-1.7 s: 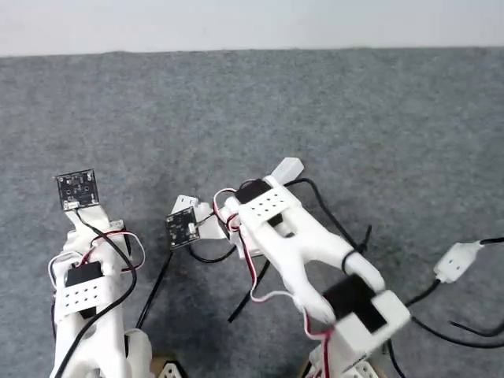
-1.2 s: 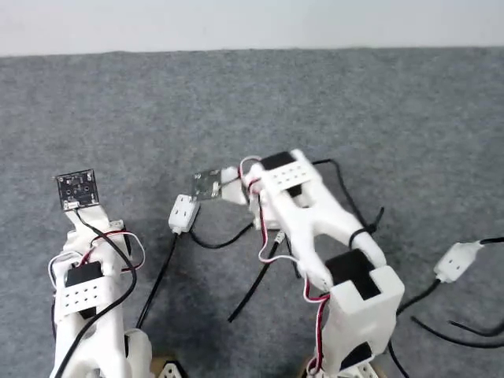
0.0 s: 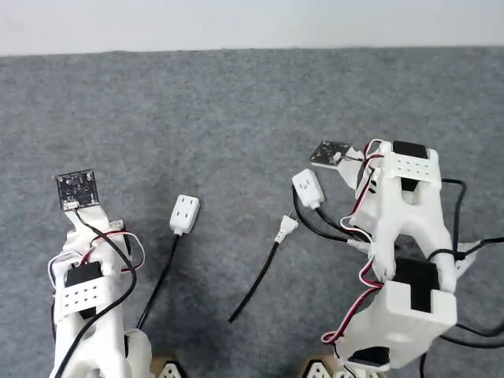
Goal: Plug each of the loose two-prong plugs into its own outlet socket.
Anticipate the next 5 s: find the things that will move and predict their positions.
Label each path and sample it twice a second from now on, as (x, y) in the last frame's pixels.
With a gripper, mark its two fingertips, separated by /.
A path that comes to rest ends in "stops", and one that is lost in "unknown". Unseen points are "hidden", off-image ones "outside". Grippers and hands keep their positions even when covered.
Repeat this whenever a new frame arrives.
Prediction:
white two-prong plug with black cord: (364, 247) (363, 249) (361, 252) (358, 256) (355, 259) (357, 256) (359, 254) (360, 251) (363, 246) stops
right gripper: (371, 241)/(366, 253) (370, 240)/(361, 252) (367, 240)/(356, 254) (361, 243)/(352, 261) (357, 245)/(349, 267) (358, 244)/(349, 264) (358, 243)/(349, 261) (360, 241)/(350, 259) (363, 238)/(354, 259) (367, 238)/(359, 269) (376, 235)/(361, 253)

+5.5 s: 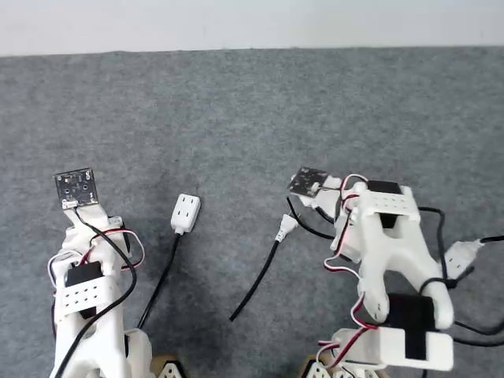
white two-prong plug with black cord: (359, 243) (361, 245) (363, 250) (356, 246) (339, 224) (262, 196) hidden hidden hidden (206, 204) (200, 195)
left gripper: (110, 251)/(123, 249) (110, 251)/(123, 249) (110, 251)/(123, 249) (111, 251)/(125, 248) (114, 250)/(130, 247) (133, 244)/(151, 245) (154, 245)/(169, 254) (148, 245)/(163, 254) (131, 245)/(148, 251) (98, 247)/(116, 247) (105, 248)/(123, 250)
right gripper: (362, 235)/(352, 254) (364, 238)/(357, 253) (368, 245)/(363, 257) (362, 242)/(356, 253) (346, 221)/(339, 230) (270, 195)/(262, 203) (229, 199)/(221, 208) (222, 200)/(213, 208) (219, 199)/(210, 206) (213, 203)/(202, 207) (207, 195)/(195, 199)

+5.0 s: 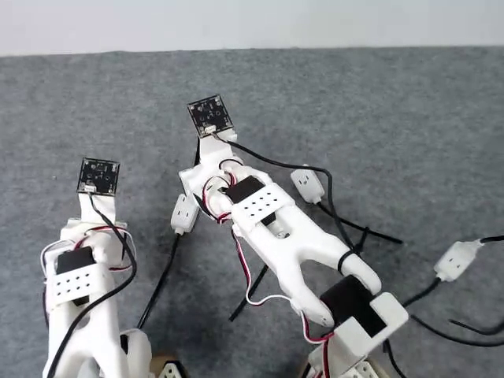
white outlet socket with black cord: (184, 214) (184, 214) (184, 214) (184, 214) (185, 217) (186, 220) (185, 223) (183, 229) (181, 222) (192, 213) (251, 201)
white two-prong plug with black cord: (200, 195) (197, 201) (193, 198) (190, 196) hidden hidden hidden (178, 220) (178, 213) (190, 204) (249, 189)
left gripper: (105, 248)/(123, 250) (109, 248)/(127, 250) (109, 248)/(127, 250) (109, 248)/(127, 250) (109, 248)/(127, 250) (109, 248)/(127, 250) (101, 250)/(119, 250) (83, 254)/(100, 250) (72, 256)/(90, 250) (70, 256)/(87, 250) (74, 254)/(91, 248)
right gripper: (207, 195)/(195, 199) (203, 201)/(191, 205) (200, 199)/(188, 203) (197, 197)/(185, 201) (196, 200)/(184, 205) (194, 204)/(184, 209) (192, 209)/(181, 214) (187, 217)/(175, 219) (186, 213)/(173, 214) (197, 203)/(184, 206) (256, 189)/(243, 191)

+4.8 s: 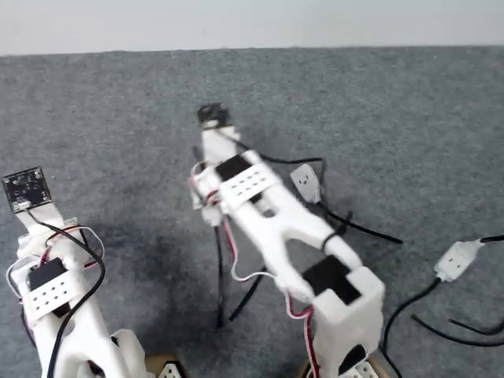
white outlet socket with black cord: (209, 206) (314, 194) (372, 211) (416, 228) (403, 241) (408, 242) (408, 242) (404, 243) stops
white outlet socket with black cord: (307, 184) hidden hidden (307, 184) (305, 186) (297, 197) (291, 220) (287, 252) (284, 265) stops
white two-prong plug with black cord: (206, 196) (313, 180) (368, 196) (407, 211) (386, 219) (392, 224) (390, 228) (385, 231) stops
white two-prong plug with black cord: (287, 227) (287, 228) (287, 228) (287, 228) (287, 228) (285, 231) (280, 252) (272, 285) (269, 298) stops
left gripper: (70, 256)/(87, 250) (80, 250)/(97, 246) stops
right gripper: (213, 195)/(201, 198) (320, 179)/(307, 181) (375, 196)/(361, 197) (411, 205)/(394, 205) (370, 185)/(346, 188) (335, 181)/(314, 189) (317, 199)/(296, 210) (309, 231)/(287, 244) (300, 246)/(283, 263) (291, 249)/(283, 273) (286, 251)/(280, 275)

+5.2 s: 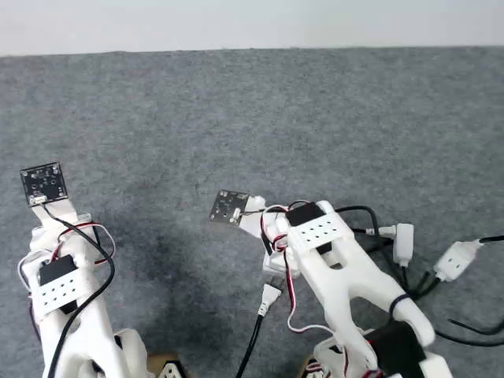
white outlet socket with black cord: (282, 264) (285, 272) (280, 262) (279, 239) (280, 208) (280, 182) (270, 189) (250, 208) (244, 216) stops
white two-prong plug with black cord: (269, 298) (269, 302) (266, 309) stops
right gripper: (284, 251)/(280, 275) (287, 261)/(283, 283) (283, 251)/(276, 272) (284, 230)/(272, 247) (288, 200)/(271, 213) (302, 176)/(281, 184) (315, 181)/(293, 184) (273, 196)/(252, 206) (254, 208)/(235, 222) (252, 207)/(234, 223) (250, 206)/(233, 223)

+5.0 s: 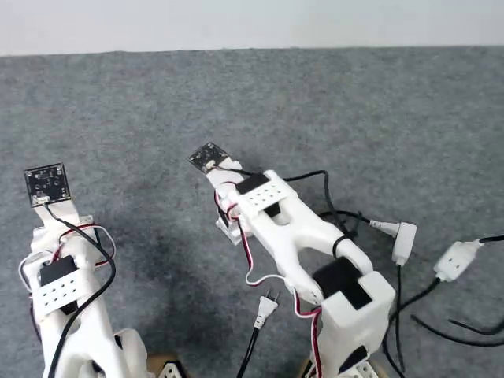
white outlet socket with black cord: (241, 215) (275, 194) (293, 173) (300, 181) (304, 180) (304, 180) (304, 180) (301, 182) (297, 183) stops
white two-prong plug with black cord: (386, 228) (386, 228) (386, 228) (386, 228) (386, 228) (386, 228) (397, 229) stops
left gripper: (82, 250)/(99, 246) (82, 250)/(99, 246) (82, 250)/(99, 246) (87, 250)/(105, 246) (144, 235)/(165, 238) (240, 195)/(284, 199) (284, 186)/(328, 191) (290, 182)/(325, 188) (287, 177)/(309, 182) stops
right gripper: (250, 206)/(233, 223) (286, 187)/(265, 197) (305, 173)/(283, 171) (294, 182)/(272, 182) (344, 180)/(320, 177) (383, 218)/(361, 212) (399, 226)/(379, 218) (402, 228)/(382, 220) (401, 227)/(380, 219) (397, 226)/(376, 219) (395, 226)/(374, 218)

